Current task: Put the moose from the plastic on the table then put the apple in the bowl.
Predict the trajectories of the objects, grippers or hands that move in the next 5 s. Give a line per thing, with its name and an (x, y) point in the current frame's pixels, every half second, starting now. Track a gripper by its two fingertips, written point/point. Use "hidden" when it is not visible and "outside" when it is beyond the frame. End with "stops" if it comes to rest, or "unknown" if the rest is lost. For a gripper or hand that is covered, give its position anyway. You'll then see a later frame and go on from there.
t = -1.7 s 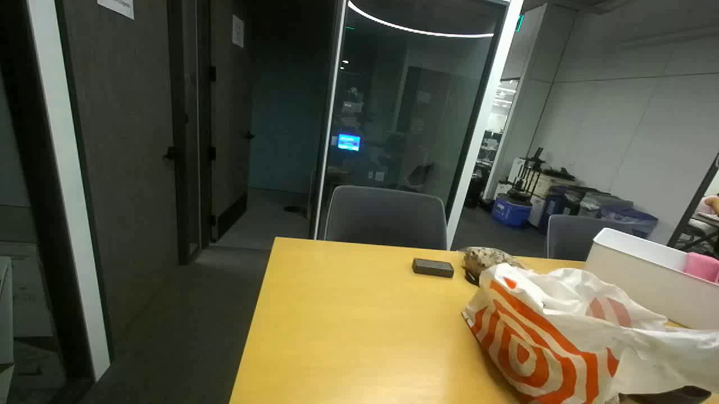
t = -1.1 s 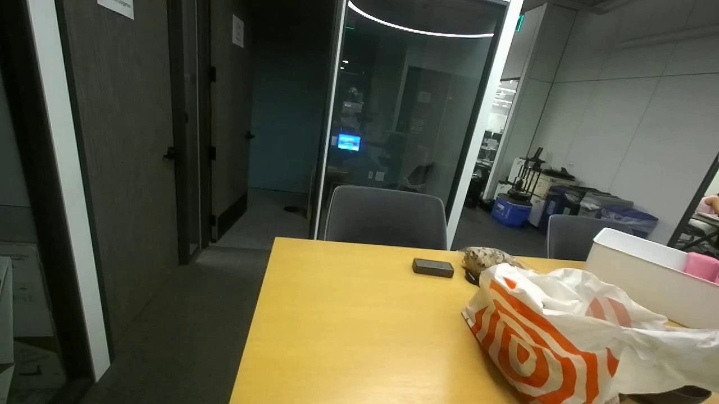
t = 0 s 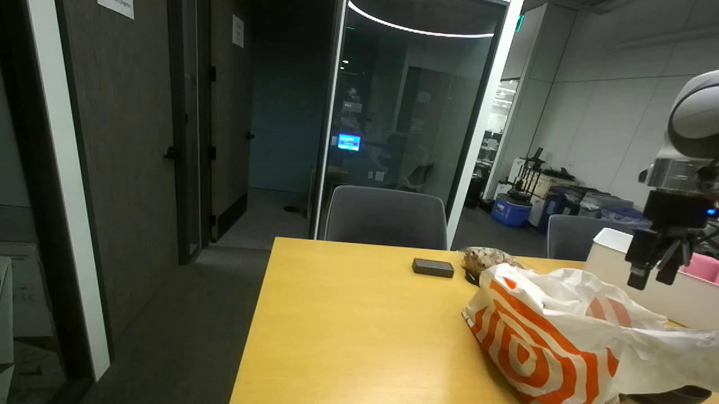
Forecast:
brown plush moose: hidden hidden hidden hidden hidden hidden hidden (661, 296) (682, 267) (701, 254) hidden
white plastic bag with red bullseye: (584, 339) (584, 339) (584, 338) (585, 338) (587, 337) (589, 337) (592, 335) (596, 332) (608, 321) (620, 316) (625, 323)
gripper: (663, 283)/(637, 289) (637, 332)/(611, 334) (602, 345)/(575, 348) (577, 342)/(547, 346) (565, 344)/(546, 348) (558, 336)/(550, 338) (571, 344)/(563, 345) (645, 321)/(640, 322) (706, 279)/(703, 278) outside outside

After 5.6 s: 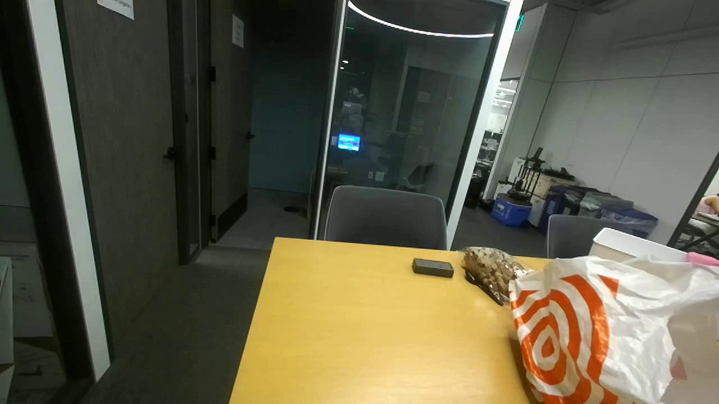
white plastic bag with red bullseye: (627, 334) (617, 334) (609, 335) stops
gripper: outside outside outside outside outside outside outside (666, 274)/(612, 257) (618, 320)/(584, 299) (649, 340)/(634, 315) (640, 358)/(617, 353)

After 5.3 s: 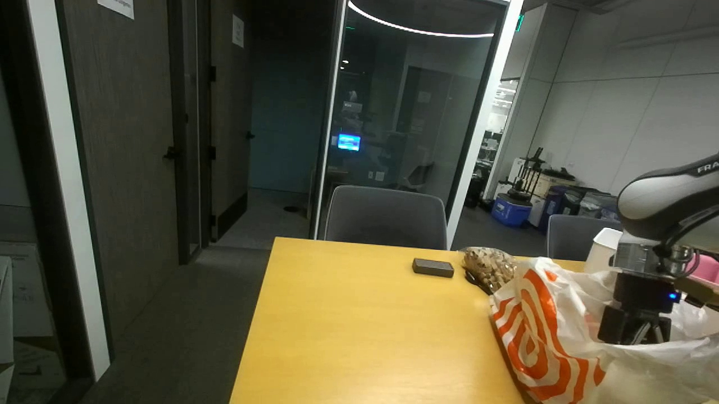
gripper: (645, 373)/(615, 372) (606, 338)/(574, 338) (587, 340)/(556, 341) (582, 356)/(551, 358) (592, 359)/(560, 365) (615, 362)/(580, 373) (652, 363)/(614, 379) (652, 364)/(615, 380) (638, 364)/(598, 374) (618, 364)/(581, 368) (594, 373)/(561, 378)

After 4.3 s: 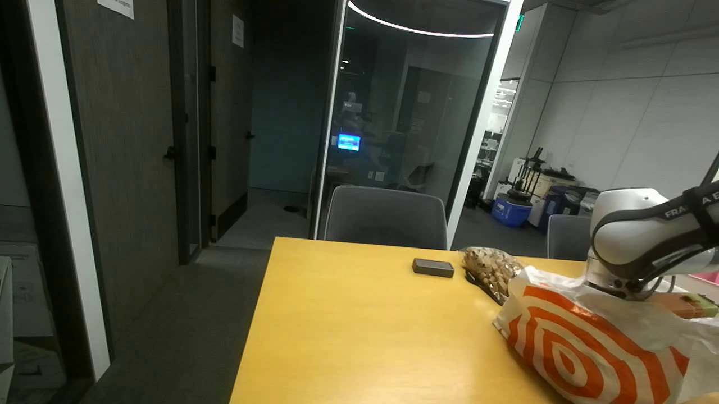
gripper: (624, 365)/(586, 369) (601, 367)/(567, 370) (594, 376)/(561, 381) (590, 381)/(564, 386) (623, 387)/(597, 395) (686, 353)/(661, 364) outside/(703, 331) outside outside outside outside

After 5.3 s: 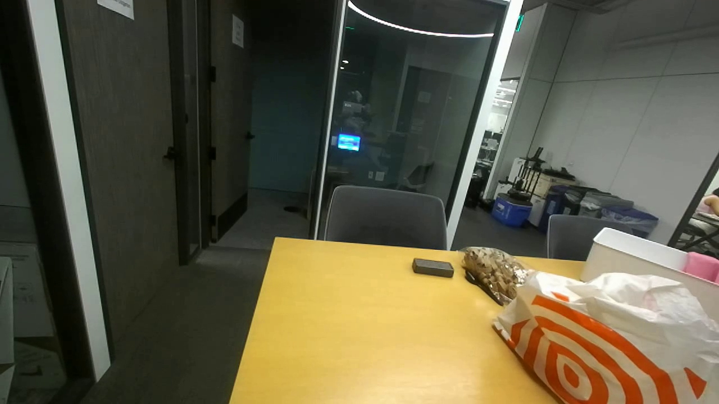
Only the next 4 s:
gripper: outside outside outside/(696, 335) (700, 353)/(678, 334) (705, 356)/(682, 333) outside/(684, 325) outside/(718, 305) outside outside

